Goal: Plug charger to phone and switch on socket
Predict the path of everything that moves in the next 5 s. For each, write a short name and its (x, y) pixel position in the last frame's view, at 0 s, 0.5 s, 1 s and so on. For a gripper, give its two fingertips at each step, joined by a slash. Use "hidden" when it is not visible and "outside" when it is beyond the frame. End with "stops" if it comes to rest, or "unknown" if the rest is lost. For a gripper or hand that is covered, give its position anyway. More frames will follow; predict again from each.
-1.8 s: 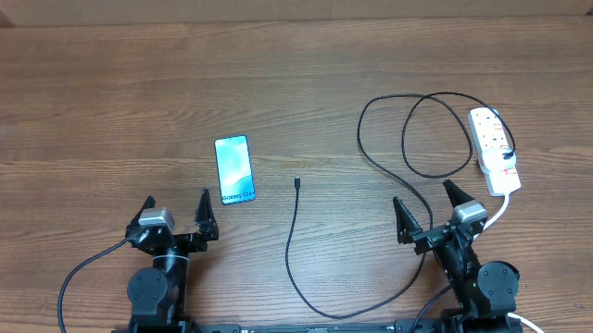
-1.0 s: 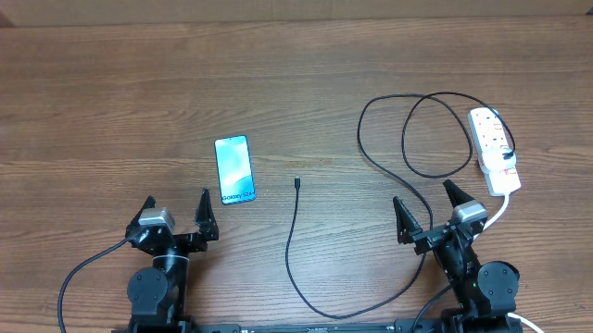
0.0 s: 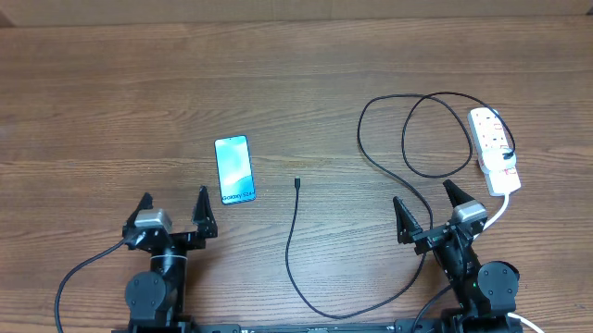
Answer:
robot's left gripper: (151, 194)/(200, 189) (128, 183)/(183, 181) (99, 189)/(167, 195) (69, 139)/(149, 145) (127, 78)/(190, 75) (180, 134)/(226, 125) (204, 169)/(239, 160) (217, 169)/(232, 164) (226, 166)/(228, 166) (232, 166)/(232, 166) (234, 165)/(234, 165)

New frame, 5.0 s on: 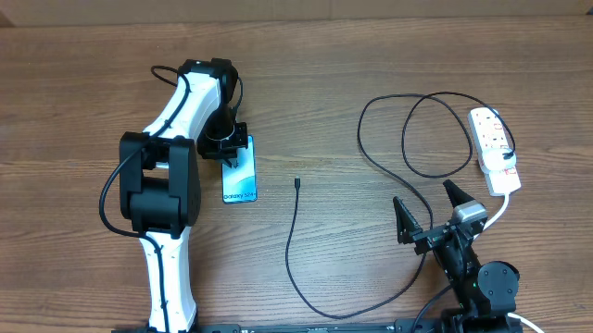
robot's left gripper: (234, 165)/(234, 165) (233, 165)/(233, 165) (233, 159)/(234, 159) (234, 165)/(240, 165) (238, 164)/(238, 164) (232, 163)/(239, 162) (215, 168)/(257, 165) (219, 169)/(256, 168) (223, 170)/(258, 169) (224, 174)/(260, 173) (223, 186)/(259, 184)

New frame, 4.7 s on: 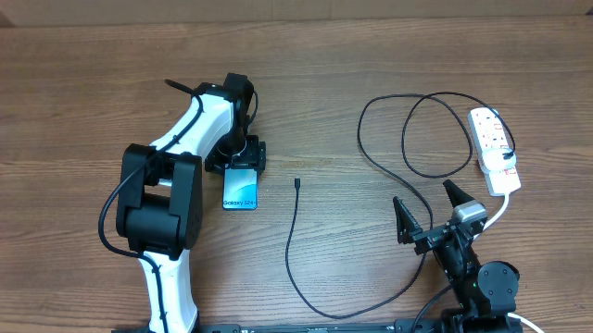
blue-screen Galaxy phone: (241, 176) (239, 167) (237, 158) (236, 152) (236, 152) (234, 152) (233, 152) (232, 157) (233, 160) (235, 163) (238, 164)
robot's left gripper: (225, 176)/(258, 174) (224, 186)/(258, 184) (227, 181)/(255, 176) (216, 162)/(254, 152) (216, 162)/(254, 151) (216, 156)/(248, 148) (219, 156)/(243, 149) (218, 161)/(242, 153) (220, 163)/(244, 154) (227, 165)/(248, 153) (228, 166)/(250, 153)

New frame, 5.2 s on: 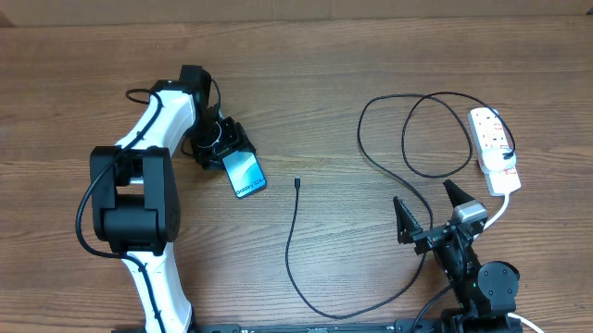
blue-screen Galaxy phone: (238, 164) (255, 163) (271, 162) (283, 156) (304, 148) (304, 148) (303, 148) (302, 148) (301, 148) (279, 147) (249, 146)
robot's left gripper: (229, 166)/(250, 153) (246, 167)/(265, 153) (266, 168)/(280, 151) (272, 163)/(284, 146) (267, 165)/(282, 147) (242, 162)/(268, 144) (268, 141)/(302, 131) (279, 150)/(317, 135) (287, 157)/(318, 148) (264, 151)/(295, 147) (230, 151)/(263, 147)
robot's right gripper: (398, 198)/(444, 182) (403, 196)/(446, 186) (403, 153)/(448, 153) (349, 162)/(374, 164) (311, 169)/(338, 163) (323, 135)/(360, 132) (387, 116)/(427, 128) (402, 114)/(441, 128) stops

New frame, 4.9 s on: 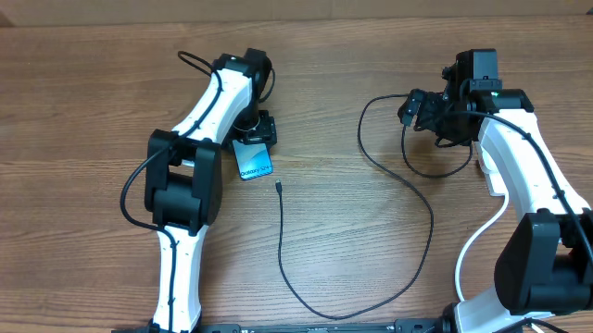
robot's left gripper: (231, 151)/(264, 147) (224, 150)/(264, 147) (224, 153)/(264, 147) (238, 155)/(266, 147) (236, 156)/(268, 145) (238, 140)/(270, 141) (233, 143)/(272, 140) (237, 142)/(272, 135) stops

